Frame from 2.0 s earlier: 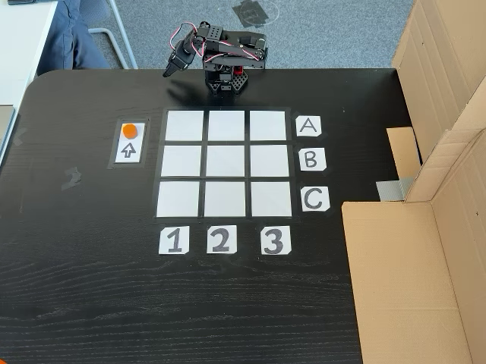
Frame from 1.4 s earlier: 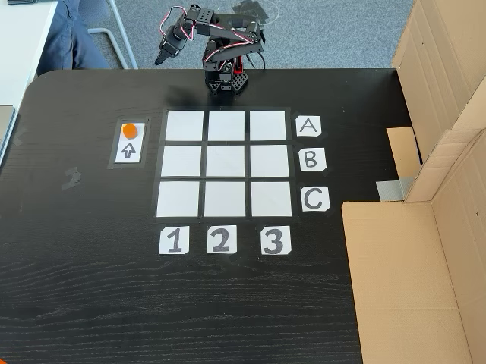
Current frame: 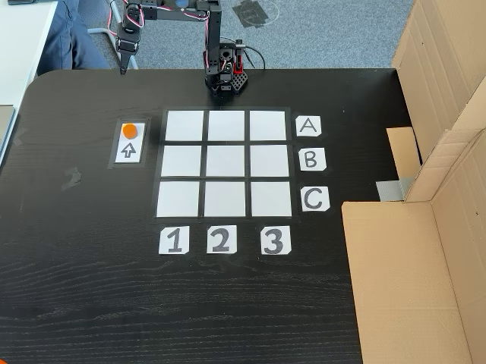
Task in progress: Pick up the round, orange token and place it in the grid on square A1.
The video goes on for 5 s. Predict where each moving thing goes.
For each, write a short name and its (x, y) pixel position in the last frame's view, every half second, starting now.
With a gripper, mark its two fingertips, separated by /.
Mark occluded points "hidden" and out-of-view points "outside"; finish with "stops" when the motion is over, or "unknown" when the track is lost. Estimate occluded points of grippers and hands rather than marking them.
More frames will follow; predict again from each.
round orange token: (130, 131) (130, 131) (130, 131) (130, 131) (130, 131) (130, 131) (130, 131) (130, 131) (126, 127) (112, 107) (113, 75)
gripper: (124, 63)/(123, 73) (126, 97)/(128, 111) (129, 112)/(132, 129) (129, 119)/(134, 138) (129, 123)/(133, 142) (128, 124)/(131, 141) (128, 126)/(131, 140) (129, 128)/(132, 137) (127, 128)/(129, 136) (108, 108)/(109, 116) (108, 68)/(108, 75)

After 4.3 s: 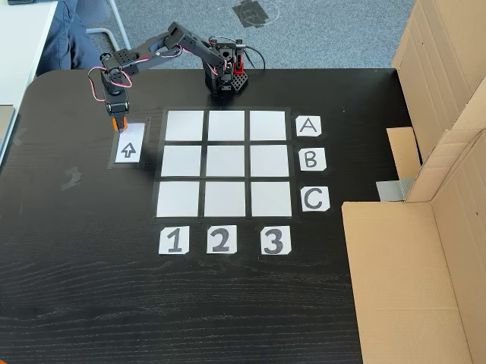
round orange token: (119, 123) (101, 83) (130, 64) (161, 81) (170, 101) (177, 112) (181, 117) stops
gripper: (118, 121)/(120, 129) (100, 81)/(100, 89) (130, 64)/(131, 72) (159, 82)/(162, 89) (167, 101)/(172, 108) (172, 112)/(177, 119) (176, 118)/(182, 124) (180, 119)/(187, 125) (178, 118)/(190, 131) (166, 117)/(178, 132) (141, 82)/(149, 99)

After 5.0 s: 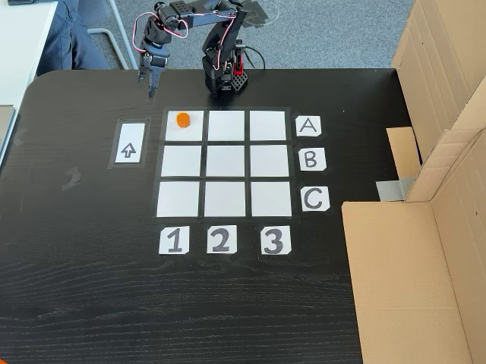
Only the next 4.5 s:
gripper: (141, 82)/(149, 99) (135, 36)/(134, 52) (159, 41)/(155, 54) (167, 58)/(165, 64) (167, 67)/(167, 70) (165, 65)/(164, 67) stops

